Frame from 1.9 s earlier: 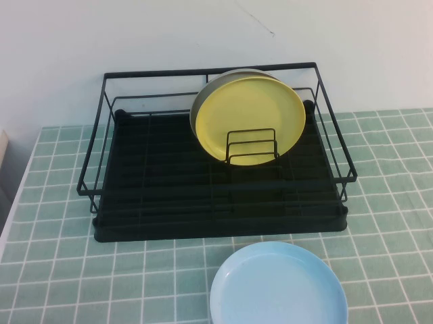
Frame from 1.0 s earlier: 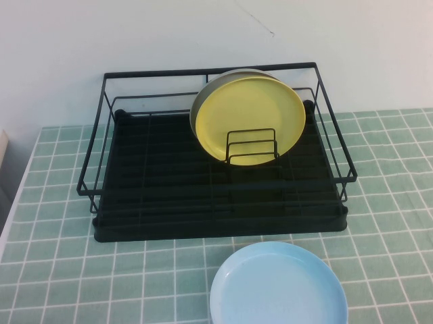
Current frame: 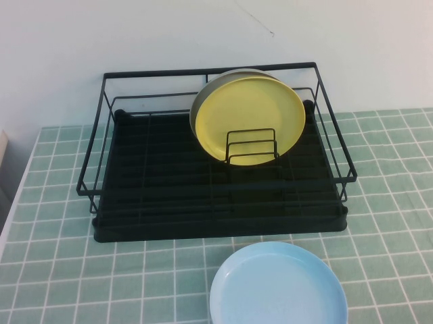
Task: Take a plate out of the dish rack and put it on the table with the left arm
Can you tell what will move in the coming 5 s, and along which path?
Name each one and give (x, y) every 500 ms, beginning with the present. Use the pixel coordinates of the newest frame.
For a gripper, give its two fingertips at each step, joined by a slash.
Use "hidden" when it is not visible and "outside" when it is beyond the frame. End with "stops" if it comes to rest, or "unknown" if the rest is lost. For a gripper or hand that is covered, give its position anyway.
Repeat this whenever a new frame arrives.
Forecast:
yellow plate: (250, 121) (250, 121) (250, 121) (250, 121) (250, 121) (250, 121) (250, 120) (251, 121) (251, 121) (253, 122) (253, 99)
robot's left gripper: outside outside outside (61, 47)/(61, 47) (180, 39)/(180, 39) (221, 52)/(222, 54) (240, 62)/(250, 76) (242, 51)/(252, 65) (244, 43)/(254, 58) (250, 60)/(259, 72) (248, 34)/(253, 40)

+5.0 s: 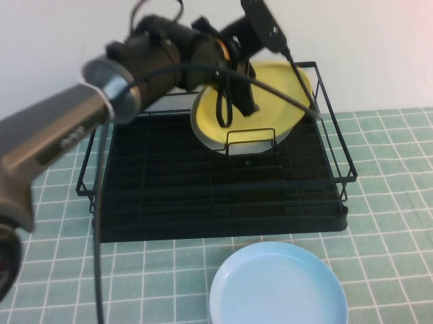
yellow plate: (254, 103) (242, 69) (292, 199) (314, 247) (279, 266) (274, 274) (277, 288) (279, 296) stops
robot's left gripper: (249, 40)/(253, 47) outside (261, 122)/(267, 126) (272, 204)/(277, 203) (228, 232)/(233, 230) (224, 236)/(245, 228) (210, 220)/(229, 209) (171, 184)/(172, 184) (147, 148)/(147, 148) outside outside

